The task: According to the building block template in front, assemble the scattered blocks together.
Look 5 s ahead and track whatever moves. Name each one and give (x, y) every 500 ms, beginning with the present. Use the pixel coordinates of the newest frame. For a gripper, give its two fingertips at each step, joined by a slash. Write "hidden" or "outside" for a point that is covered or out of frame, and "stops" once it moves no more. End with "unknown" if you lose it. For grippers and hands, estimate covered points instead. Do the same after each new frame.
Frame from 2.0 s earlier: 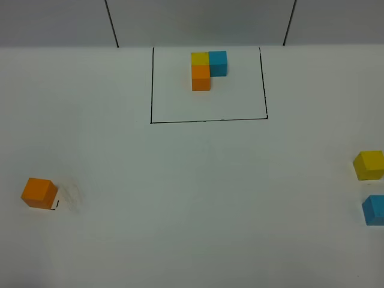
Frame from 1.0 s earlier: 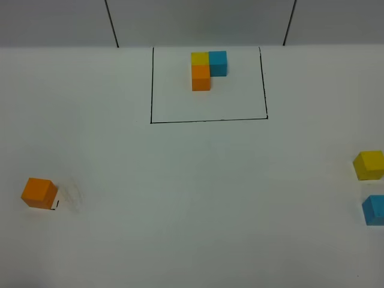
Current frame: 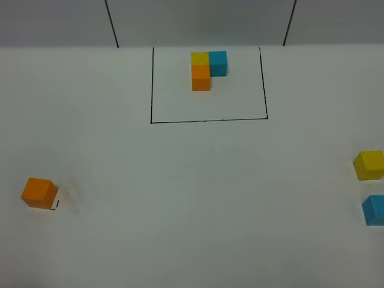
left gripper: outside outside outside outside outside outside (7, 195)/(0, 198) (29, 189)/(0, 191) (45, 183)/(7, 185) (50, 185)/(10, 186) (50, 189)/(15, 189)

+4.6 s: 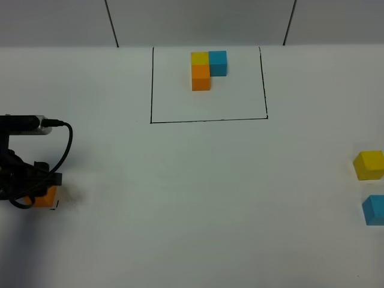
orange cube: (40, 193) (37, 193) (35, 192) (25, 186) (21, 182) (38, 186) (54, 188) (67, 183) (107, 178) (144, 175) (159, 184)
left gripper: (50, 186)/(11, 187) (49, 190)/(17, 189) (48, 193)/(21, 191) (38, 187)/(11, 185) (33, 185)/(9, 179) (45, 196)/(31, 176) (56, 201)/(52, 174) (70, 198)/(67, 168) (109, 193)/(106, 164) (146, 189)/(143, 161) (160, 198)/(158, 170)

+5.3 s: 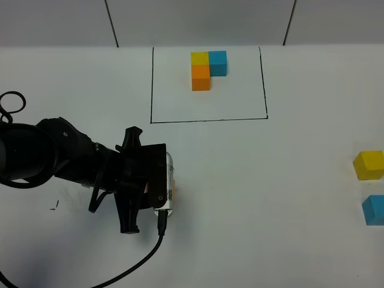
orange cube: (161, 191) (164, 202) (165, 203) stops
left gripper: (161, 206)/(160, 178) (164, 215)/(163, 188) (165, 217)/(163, 188) (166, 219)/(163, 189) (166, 219)/(163, 186) (166, 218)/(162, 181) (166, 214)/(161, 174) (167, 201)/(158, 164) (172, 185)/(143, 170) (168, 168)/(126, 166) (133, 150)/(91, 147)

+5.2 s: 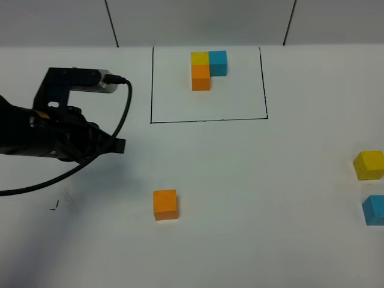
left gripper: (109, 144)/(67, 141) (33, 168)/(11, 166) outside outside outside outside outside outside outside outside outside

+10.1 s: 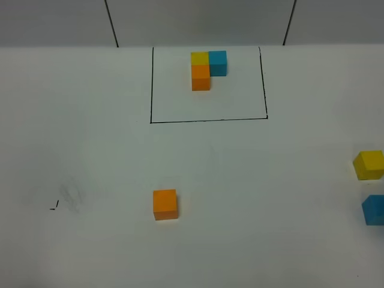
yellow cube: (370, 165) (370, 165) (370, 165) (370, 165) hidden hidden (376, 134) (361, 118) (316, 123) (258, 132) (200, 139)
right gripper: outside (356, 160)/(383, 151) (349, 162)/(383, 154) (345, 169)/(383, 161) (352, 168)/(383, 163) (355, 168)/(383, 163) (362, 143)/(383, 139) (347, 119)/(373, 115) (302, 125)/(329, 121) (245, 135)/(272, 130) (187, 142)/(214, 137)

